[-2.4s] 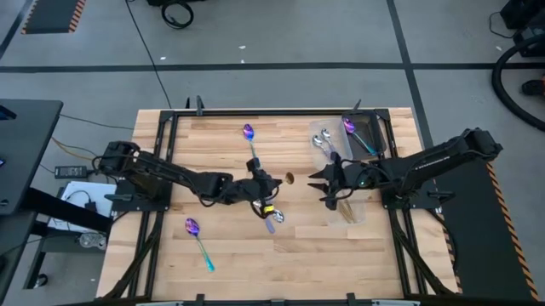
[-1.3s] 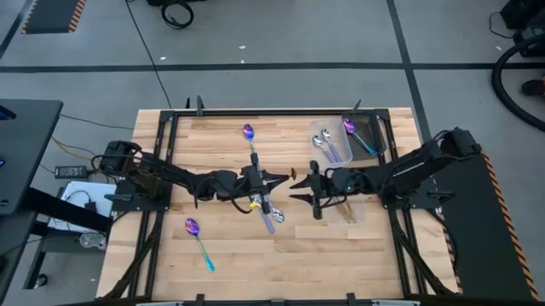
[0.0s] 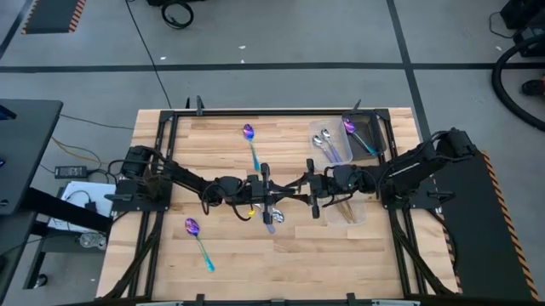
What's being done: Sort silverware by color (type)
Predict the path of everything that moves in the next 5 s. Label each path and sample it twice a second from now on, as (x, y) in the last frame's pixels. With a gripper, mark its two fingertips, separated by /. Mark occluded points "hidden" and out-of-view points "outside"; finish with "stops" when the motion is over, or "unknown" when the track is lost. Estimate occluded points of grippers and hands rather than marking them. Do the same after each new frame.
gold spoon: (294, 190) (292, 190) (290, 190) (302, 186) (320, 185) (334, 189) (344, 194) (345, 196) (347, 198) stops
robot's left gripper: (295, 190)/(295, 190) (296, 188)/(296, 188) (294, 181)/(296, 188) (287, 186)/(289, 197) (279, 191)/(282, 201) (278, 191)/(281, 201) (278, 191)/(281, 201) (275, 192)/(278, 201) (269, 193)/(274, 202) (262, 191)/(267, 199) (255, 168)/(262, 174)
robot's right gripper: (286, 196)/(285, 187) (285, 192)/(285, 191) (287, 192)/(287, 191) (299, 192)/(299, 190) (317, 191)/(317, 190) (336, 195)/(336, 194) (350, 202)/(350, 201) (350, 204)/(352, 201) (339, 200)/(343, 194) (316, 192)/(318, 185) (308, 193)/(310, 186)

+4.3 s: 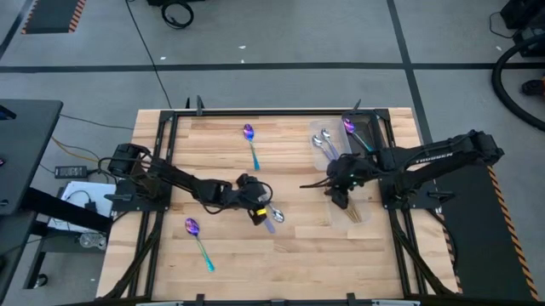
iridescent spoon: (252, 145) (252, 145) (252, 145) (252, 145) (252, 145) (252, 145) (252, 145) (252, 145) (252, 148) (255, 162) (258, 169)
robot's left gripper: (266, 193)/(270, 202) (258, 180)/(264, 187) (251, 158)/(259, 164) (247, 148)/(255, 152) (245, 151)/(254, 156) (240, 160)/(246, 164) (242, 165)/(246, 168) (247, 148)/(257, 152) (248, 150)/(254, 156) (251, 165)/(251, 166) (258, 175)/(258, 175)
robot's right gripper: (325, 195)/(327, 187) (312, 190)/(313, 183) (301, 201)/(302, 193) (292, 211)/(293, 203) (294, 217)/(293, 209) stops

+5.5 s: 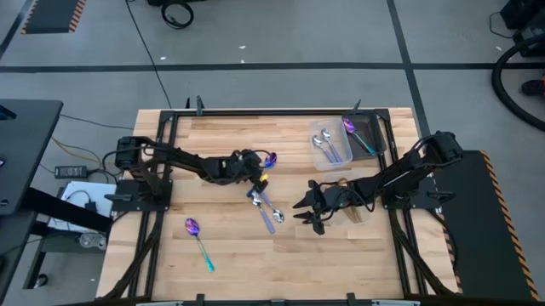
iridescent spoon: (261, 174) (258, 174) (258, 177) (263, 181) (272, 177) (279, 175) (285, 172) (291, 170) (293, 175) (294, 179) (296, 184)
robot's left gripper: (260, 168)/(263, 171) (261, 172)/(265, 177) (260, 179)/(261, 180) (267, 178)/(268, 179) (275, 174)/(275, 175) (283, 174)/(284, 174) (291, 171)/(292, 172) (293, 166)/(293, 167) (301, 177)/(301, 178) (302, 182)/(302, 184) (302, 182)/(302, 184)
robot's right gripper: (293, 216)/(293, 208) (293, 216)/(293, 208) (294, 216)/(293, 208) (295, 211)/(295, 202) (294, 202)/(295, 194) (297, 195)/(299, 187) (295, 191)/(297, 181) (290, 183)/(292, 171) (289, 188)/(289, 178) (289, 188)/(289, 185) (290, 188)/(290, 187)

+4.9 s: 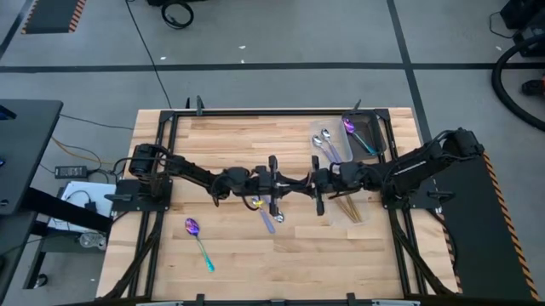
iridescent spoon: (295, 183) (301, 184) (313, 174) (331, 158) (348, 143) (355, 138) (359, 138) (361, 136) (361, 135) (359, 133) (356, 133)
robot's left gripper: (302, 183)/(302, 185) (296, 177)/(297, 186) (284, 182)/(286, 191) (282, 184)/(284, 193) (282, 184)/(284, 193) (282, 184)/(284, 193) (282, 184)/(284, 193) (282, 183)/(284, 192) (282, 184)/(284, 193) (281, 189)/(283, 198) (278, 199)/(279, 208)
robot's right gripper: (290, 188)/(290, 186) (296, 190)/(296, 188) (308, 181)/(308, 179) (328, 155)/(329, 153) (347, 147)/(348, 146) (356, 146)/(357, 145) (361, 145)/(362, 144) (363, 141)/(364, 140) (367, 130)/(368, 129) (366, 137)/(368, 135) (359, 136)/(365, 131)

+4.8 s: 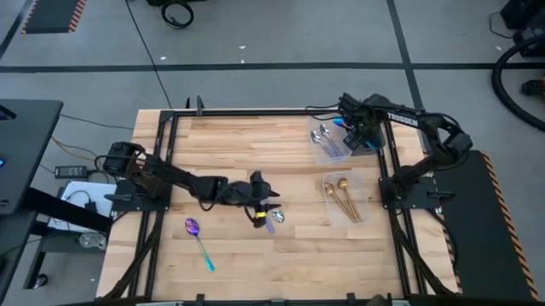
iridescent spoon: (356, 133) (356, 133) (352, 135) (346, 139) (341, 141) (342, 139) (343, 138) (343, 141) stops
iridescent spoon: (359, 137) (359, 137) (356, 138) (351, 142) (347, 144) (347, 144) (346, 144) (345, 146) stops
black plastic container: (363, 132) (363, 132) (359, 134) (352, 140) (348, 144) stops
clear plastic container: (330, 139) (330, 139) (326, 139) (318, 139) (313, 139) stops
silver spoon with lavender handle: (323, 144) (323, 144) (320, 144) (313, 144) (309, 143) stops
silver spoon with lavender handle: (330, 140) (330, 140) (328, 141) (322, 141) (319, 142) stops
robot's left gripper: (280, 196)/(281, 205) (277, 199)/(278, 209) (275, 201)/(276, 210) (273, 203)/(274, 212) (270, 205)/(271, 215) (270, 204)/(271, 214) (273, 190)/(273, 200) (273, 195)/(272, 205) (273, 195)/(272, 205) (272, 195)/(270, 205) (267, 191)/(268, 200)
robot's right gripper: (363, 140)/(368, 136) (355, 133)/(359, 128) (349, 146)/(353, 142) (337, 155)/(341, 151) (331, 153)/(335, 149) (339, 141)/(343, 138) (340, 138)/(343, 137) (339, 139)/(339, 139) (345, 144)/(346, 144) (341, 143)/(345, 144) (329, 128)/(334, 127)

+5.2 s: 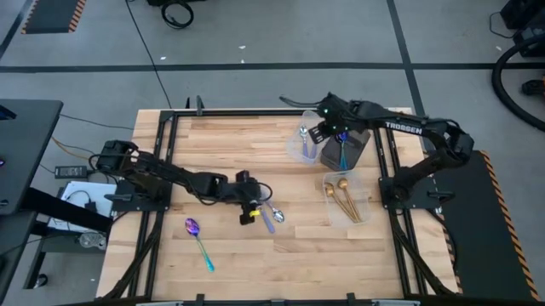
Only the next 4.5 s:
iridescent spoon: (200, 243) (200, 243) (200, 243) (200, 243) (200, 243) (200, 243) (200, 243) (201, 244) (202, 243) (209, 233)
robot's left gripper: (261, 196)/(262, 205) (245, 219)/(248, 227) (234, 222)/(240, 228) (232, 225)/(237, 227) (211, 247)/(216, 250) (197, 241)/(203, 244) (195, 243)/(207, 246) (196, 246)/(206, 248) (203, 244)/(206, 245) (206, 239)/(207, 240)
robot's right gripper: (320, 131)/(324, 128) (299, 141)/(302, 137) (289, 159)/(291, 154) (289, 172)/(290, 167) (288, 183)/(287, 177) (287, 187)/(287, 181) (286, 192)/(286, 186) stops

